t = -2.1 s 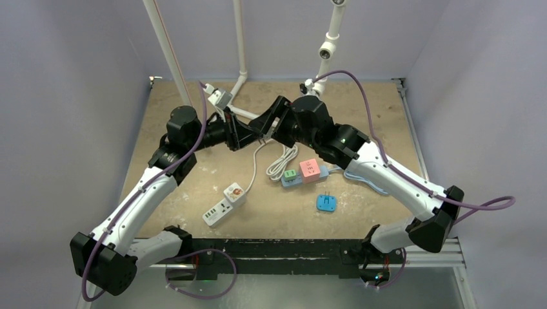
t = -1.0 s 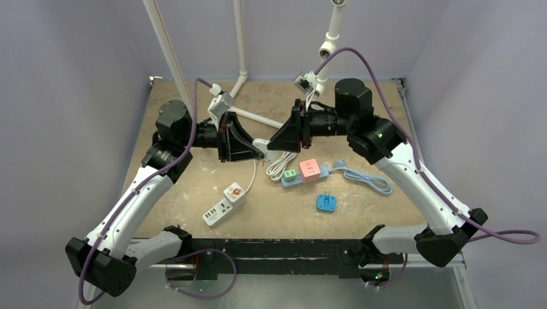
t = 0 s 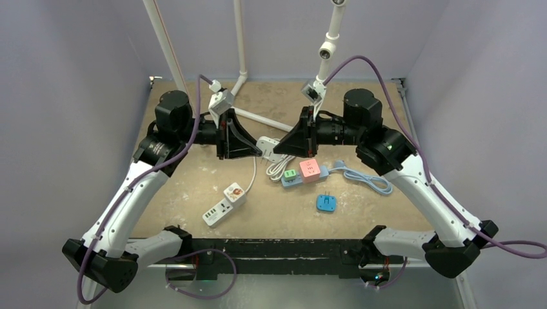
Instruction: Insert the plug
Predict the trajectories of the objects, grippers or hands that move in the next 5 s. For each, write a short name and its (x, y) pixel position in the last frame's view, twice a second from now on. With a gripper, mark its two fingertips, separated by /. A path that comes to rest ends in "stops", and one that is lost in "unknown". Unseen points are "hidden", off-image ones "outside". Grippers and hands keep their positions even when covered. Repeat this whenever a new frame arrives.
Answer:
robot's left gripper: (262, 146)/(262, 150) (263, 142)/(263, 146) (263, 138)/(263, 142) (263, 145)/(262, 149) (262, 146)/(262, 150) (262, 140)/(263, 153) (262, 148)/(262, 151) (262, 153)/(261, 156) (262, 147)/(260, 162) (262, 150)/(262, 152) (263, 148)/(262, 151)
robot's right gripper: (275, 146)/(276, 145) (268, 158)/(271, 154) (268, 151)/(270, 147) (271, 147)/(278, 131) (267, 155)/(268, 151) (269, 144)/(270, 142) (268, 147)/(269, 144) (269, 152)/(270, 149) (269, 154)/(270, 151) (270, 155)/(270, 152) (263, 158)/(264, 152)

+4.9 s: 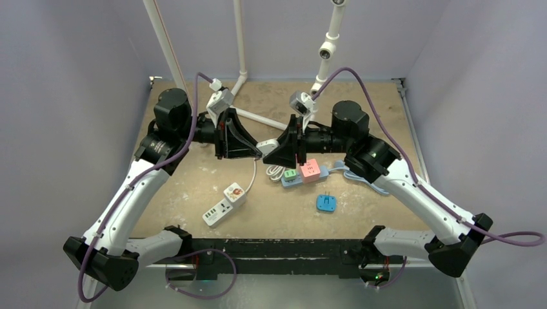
white plug adapter: (268, 149) (268, 147) (273, 150) (282, 165) (283, 170) (279, 173) (272, 177) (263, 180) (263, 176) (260, 180) (259, 183)
white power strip with cube socket: (224, 206) (224, 206) (224, 206) (224, 206) (224, 206) (226, 201) (230, 194) (235, 198) (239, 207) stops
robot's left gripper: (263, 148)/(262, 152) (263, 147)/(263, 151) (256, 129)/(259, 159) (235, 173)/(224, 199) (240, 184)/(222, 205) (245, 189)/(232, 204) (241, 174)/(236, 188) (242, 173)/(239, 187) (246, 185)/(241, 199) stops
robot's right gripper: (263, 159)/(265, 152) (261, 156)/(262, 152) (268, 156)/(270, 154) (278, 176)/(281, 174) (277, 173)/(279, 170) (277, 178)/(278, 175) (266, 181)/(268, 178) (256, 186)/(257, 182) (257, 181)/(258, 178) (254, 185)/(255, 181) (254, 189)/(254, 185)

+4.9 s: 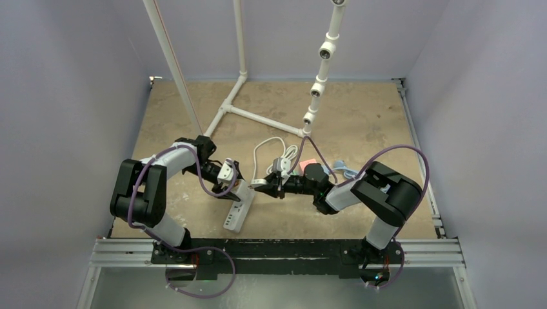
white plug adapter: (259, 183) (258, 185) (257, 185) (257, 184) (257, 184) (257, 184) (257, 184) (257, 184) (256, 187) (255, 191) (254, 195)
robot's right gripper: (254, 188)/(255, 184) (253, 191)/(254, 187) (253, 190)/(253, 186) (252, 190)/(253, 187) (252, 189)/(253, 185) (252, 188)/(253, 185) (252, 189)/(253, 185) (251, 189)/(252, 185) (250, 191)/(251, 187) (249, 196)/(249, 192) (247, 201)/(248, 197)

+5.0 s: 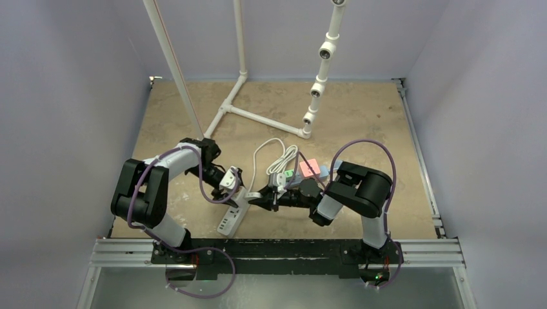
white plug adapter: (254, 195) (253, 195) (253, 200) (252, 201) (252, 201) (254, 198) (254, 191) (242, 179) (237, 180) stops
white power strip with cube socket: (234, 213) (233, 213) (229, 212) (229, 212) (228, 211) (230, 209) (230, 203) (218, 191) (214, 191) stops
robot's left gripper: (247, 193)/(239, 207) (247, 194)/(239, 207) (247, 196)/(238, 209) (246, 196)/(238, 209) (246, 196)/(238, 209) (247, 194)/(239, 207) (246, 185)/(239, 199) (232, 173)/(226, 186) (225, 168)/(214, 192) (230, 138)/(225, 167) (231, 134)/(228, 163)
robot's right gripper: (248, 201)/(248, 197) (247, 201)/(248, 198) (249, 205)/(249, 201) (248, 204)/(249, 201) (247, 204)/(248, 200) (245, 201)/(248, 194) (250, 190)/(263, 168) (272, 162)/(295, 151) (309, 187)/(334, 193) (317, 203)/(341, 211) (311, 199)/(335, 207)

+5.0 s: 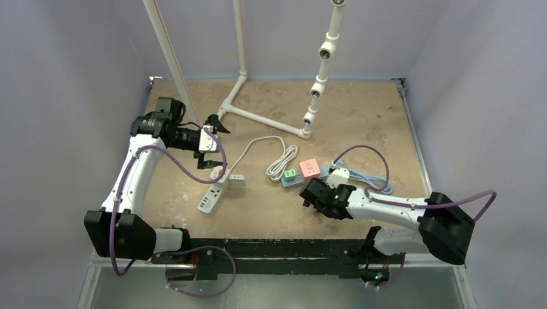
blue plug adapter: hidden hidden hidden (304, 200) (267, 186) (239, 184) (239, 178) (244, 161) (251, 154) (253, 151) (255, 149)
robot's left gripper: (231, 134)/(228, 163) (230, 129)/(228, 160) (228, 123)/(229, 154) (230, 124)/(230, 155) (247, 150)/(235, 179) (243, 161)/(231, 185) (237, 175)/(235, 179) (243, 158)/(242, 163) (251, 151)/(251, 156) (252, 153)/(251, 157) (245, 133)/(243, 168)
robot's right gripper: (311, 199)/(335, 207) (310, 196)/(334, 202) (309, 195)/(327, 198) (296, 196)/(314, 197) (260, 189)/(274, 180) (233, 188)/(241, 175) (232, 183)/(237, 171) (238, 168)/(243, 155) (253, 156)/(261, 132) (253, 148)/(254, 142) (255, 141)/(256, 139)

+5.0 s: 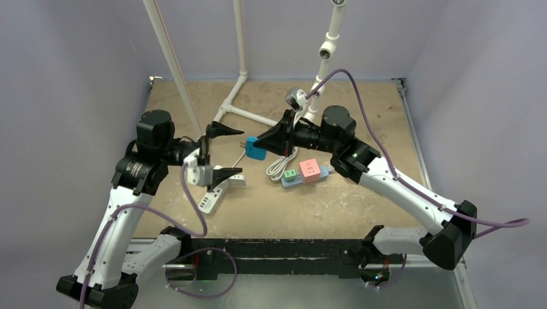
blue plug adapter: (256, 149) (247, 154) (245, 154) (244, 151) (249, 147) (281, 151) hidden hidden hidden hidden hidden
robot's left gripper: (245, 133)/(243, 168) (246, 140)/(241, 167) (245, 143)/(242, 161) (245, 140)/(242, 158) (244, 137)/(242, 156) (249, 140)/(244, 170) (283, 162)/(274, 188) (301, 164)/(293, 187) (292, 169)/(282, 191) (282, 160)/(274, 182) (273, 144)/(269, 165)
robot's right gripper: (255, 141)/(256, 139) (246, 146)/(247, 144) (244, 143)/(244, 142) (239, 152)/(243, 144) (234, 147)/(235, 145) (258, 153)/(260, 150) (309, 149)/(312, 149) (326, 158)/(330, 159) (326, 155)/(330, 156) (320, 155)/(324, 156) (314, 154)/(318, 154)

